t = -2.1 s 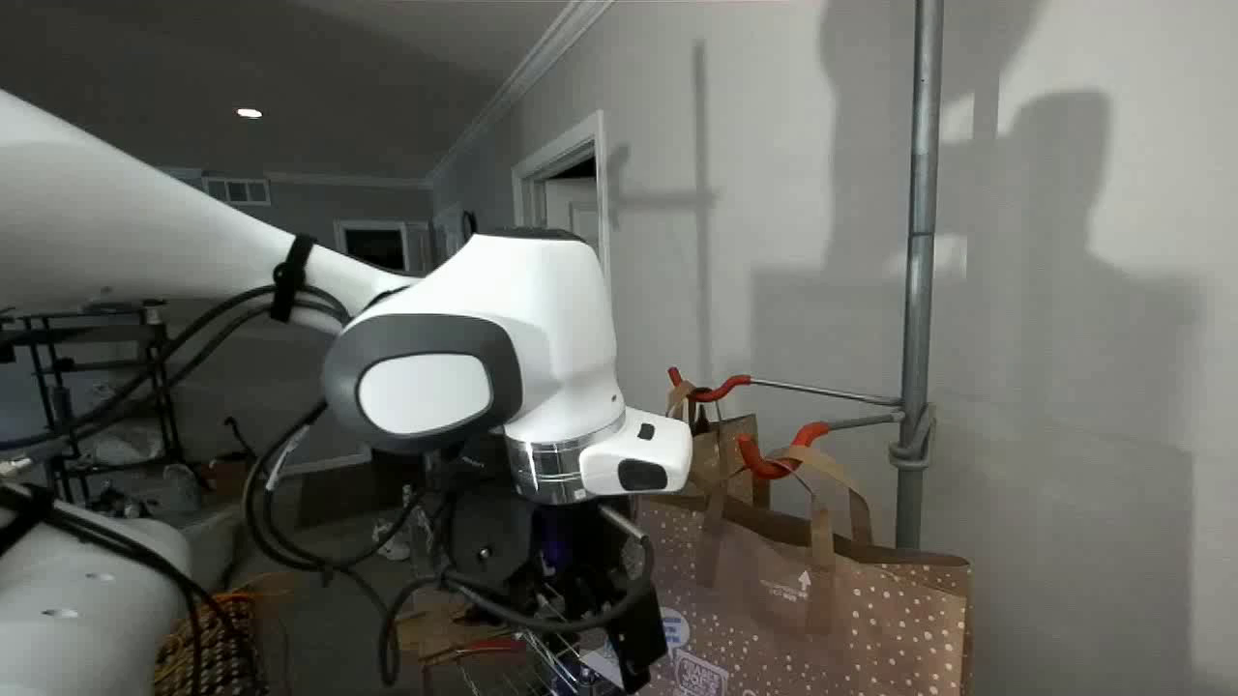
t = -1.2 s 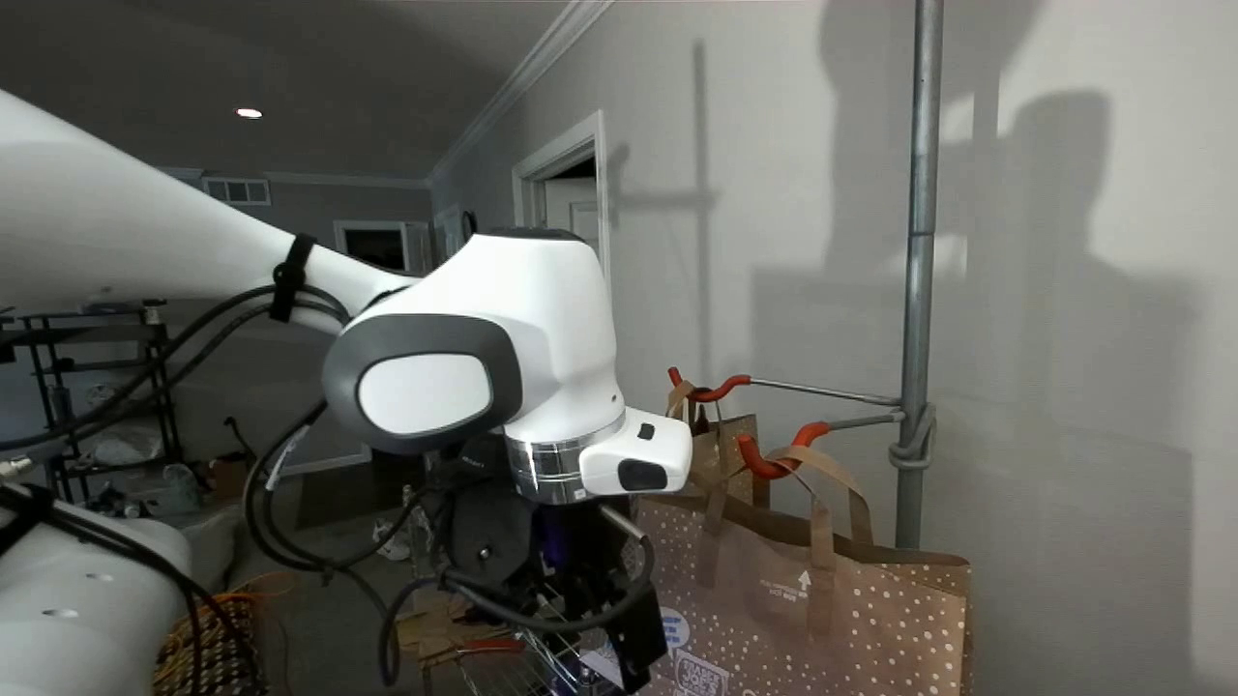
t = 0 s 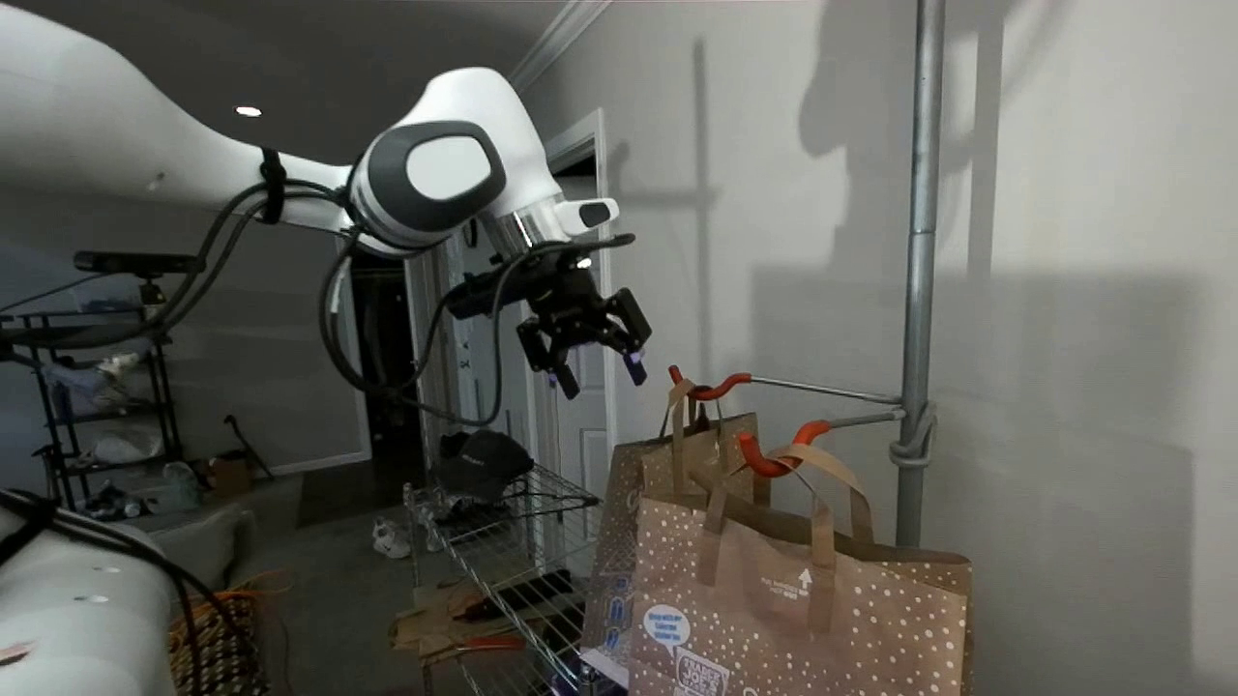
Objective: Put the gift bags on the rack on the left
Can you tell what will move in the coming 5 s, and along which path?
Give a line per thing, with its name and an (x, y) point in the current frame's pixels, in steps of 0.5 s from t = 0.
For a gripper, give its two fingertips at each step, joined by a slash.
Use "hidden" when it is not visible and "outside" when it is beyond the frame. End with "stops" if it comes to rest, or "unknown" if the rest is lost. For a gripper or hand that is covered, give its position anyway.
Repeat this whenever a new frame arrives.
gripper: (639, 386)/(578, 399) (644, 360)/(583, 384) (643, 363)/(583, 386) (654, 405)/(598, 421) (670, 411)/(616, 422) (689, 421)/(638, 425) (696, 417)/(646, 420) (702, 411)/(651, 418) (700, 427)/(661, 430) (690, 429)/(677, 430) (686, 428)/(676, 429)

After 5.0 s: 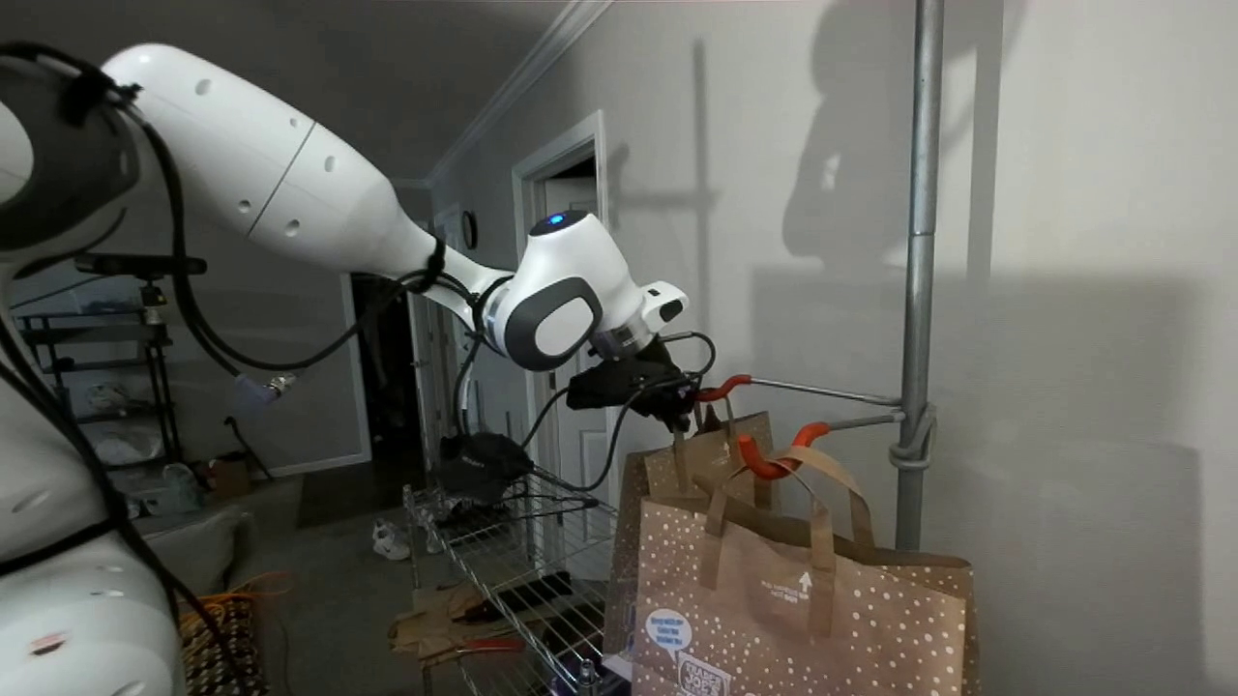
brown paper gift bag: (691, 547) (683, 547) (684, 548) (691, 551) (676, 539) (638, 513) (625, 496) (624, 483) (608, 471) (591, 465) (576, 478)
gripper: (686, 428)/(676, 429) (700, 418)/(665, 419) (704, 413)/(654, 413) (717, 430)/(690, 429) (709, 426)/(705, 426) (663, 381)/(661, 381) (632, 358)/(630, 357) (602, 351)/(599, 351) (588, 346)/(585, 345) (578, 356)/(576, 356) (599, 375)/(597, 375)

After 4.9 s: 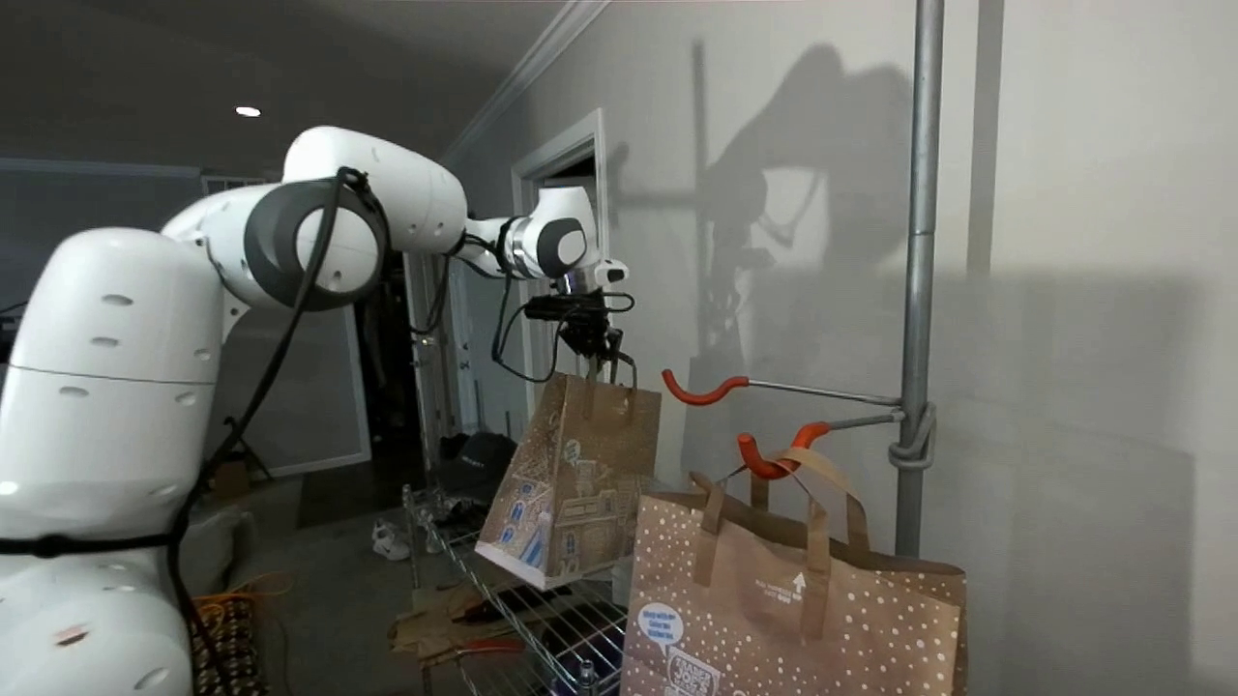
gripper: (599, 373)/(597, 372) (578, 380)/(576, 379) (583, 374)/(581, 373) (582, 378)/(564, 374) (590, 370)/(555, 362) (611, 344)/(569, 339) (602, 344)/(553, 341) (565, 377)/(515, 372) (542, 433)/(490, 421) (562, 524)/(508, 494) (635, 573)/(581, 523)

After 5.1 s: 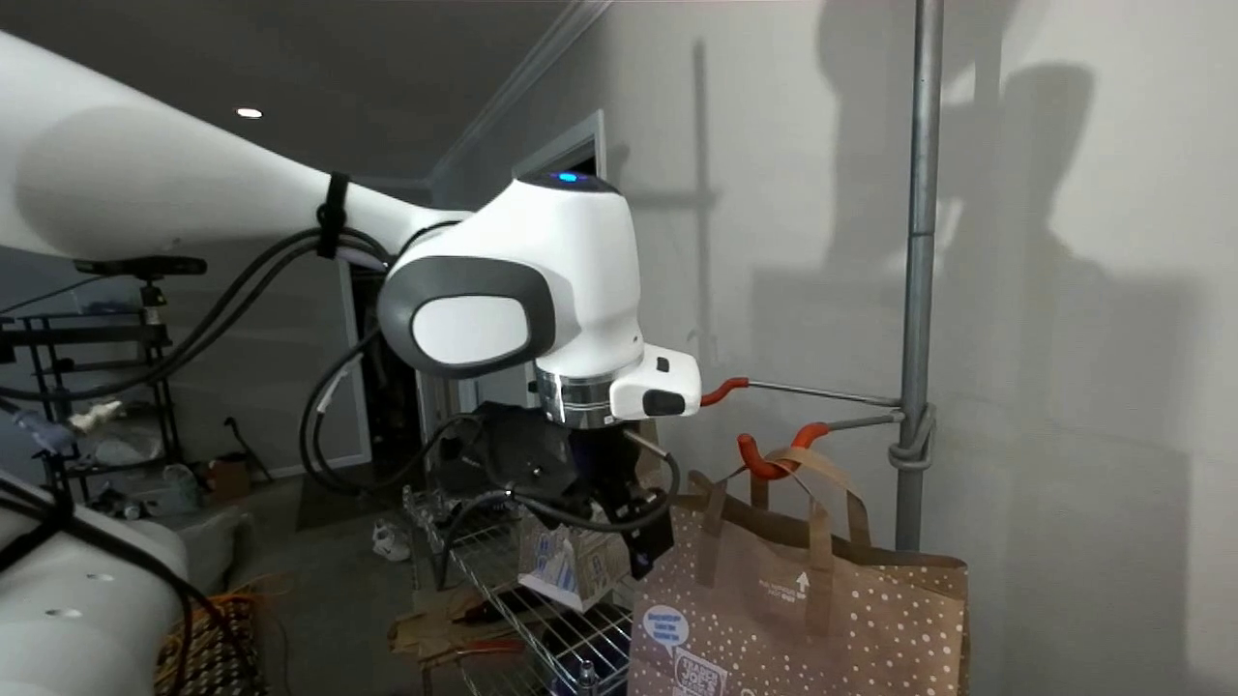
gripper: (639, 572)/(585, 523) (637, 570)/(588, 518) (607, 513)/(593, 464) (603, 495)/(610, 456) (605, 499)/(613, 462) (605, 500)/(613, 462) (603, 480)/(627, 445) (603, 457)/(643, 432) (677, 490)/(715, 461) (712, 471)/(742, 439) (663, 452)/(702, 433)

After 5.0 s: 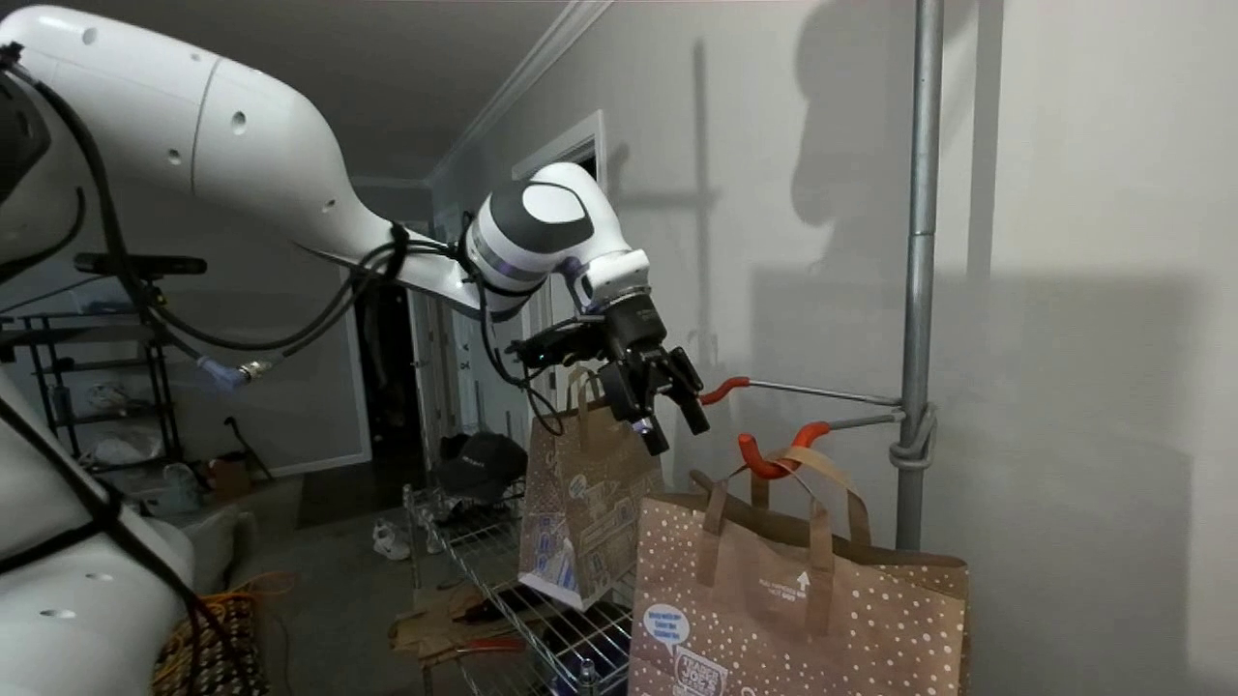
white-dotted paper gift bag: (797, 619) (797, 619) (797, 619) (799, 619) (796, 620) (803, 619) (815, 619) (803, 604) (777, 590) (717, 582) (655, 573)
gripper: (663, 452)/(702, 433) (669, 485)/(709, 469) (699, 510)/(745, 494) (705, 513)/(759, 496) (725, 497)/(780, 481) (753, 502)/(796, 490) (780, 504)/(797, 500) (785, 483)/(787, 482) (745, 466)/(748, 465) (690, 448)/(693, 448) (650, 437)/(653, 437)

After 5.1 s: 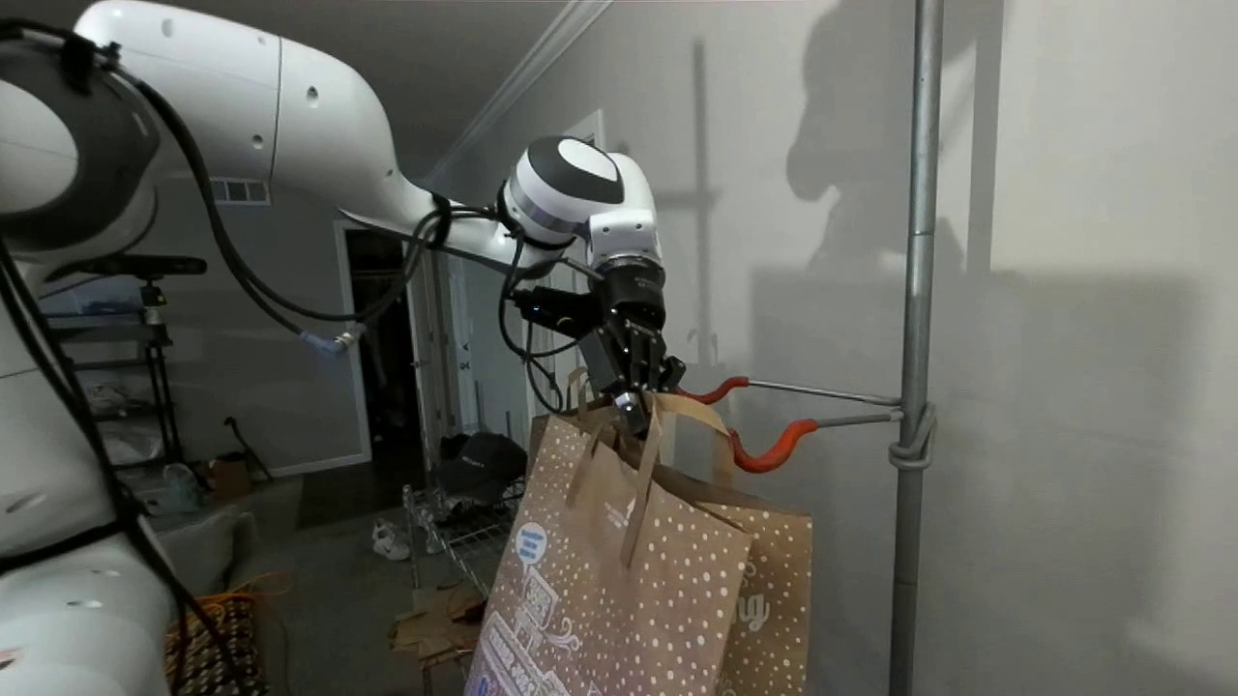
white-dotted paper gift bag: (646, 572) (618, 543) (576, 536) (617, 531) (610, 532) (593, 531) (576, 525) (587, 517) (617, 510) (623, 528) (623, 530)
gripper: (643, 434)/(646, 435) (600, 388)/(602, 388) (599, 378)/(600, 378) (607, 401)/(607, 400) (603, 390)/(602, 389) (574, 384)/(572, 383) (544, 389)/(542, 389) (575, 402)/(573, 402) (594, 390)/(592, 390) (609, 390)/(589, 388) (629, 382)/(591, 377)

